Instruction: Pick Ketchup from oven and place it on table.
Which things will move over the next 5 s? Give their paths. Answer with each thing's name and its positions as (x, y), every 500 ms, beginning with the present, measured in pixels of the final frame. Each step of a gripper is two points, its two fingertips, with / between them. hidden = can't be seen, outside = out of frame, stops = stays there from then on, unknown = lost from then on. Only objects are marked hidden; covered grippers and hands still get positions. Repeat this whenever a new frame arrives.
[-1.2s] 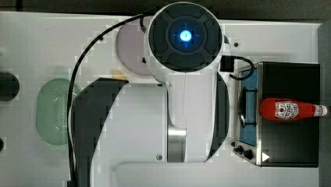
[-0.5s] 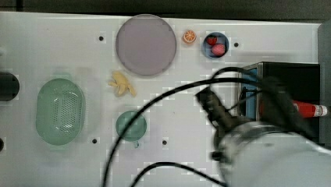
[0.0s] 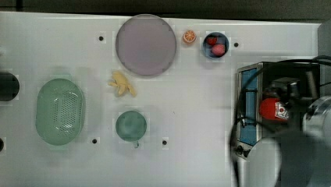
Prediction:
red ketchup bottle: (291, 110) (291, 110) (291, 110) (291, 110) (298, 104) (305, 99) (269, 95) (215, 92) (173, 91) (187, 98) (180, 99)
gripper: (286, 129)/(275, 93) (300, 130)/(295, 101) (287, 123)/(286, 96) (281, 125)/(282, 101) (284, 123)/(285, 104) (305, 118)/(301, 96) (260, 87)/(248, 61) (162, 87)/(145, 70) (172, 116)/(160, 103) (183, 116)/(173, 102) (179, 119)/(166, 102)

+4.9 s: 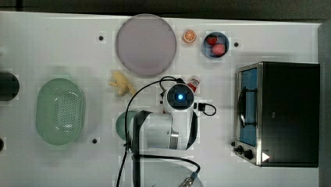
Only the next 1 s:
gripper: (180, 118)/(168, 102) (180, 120)/(165, 103) (187, 99)/(168, 75)

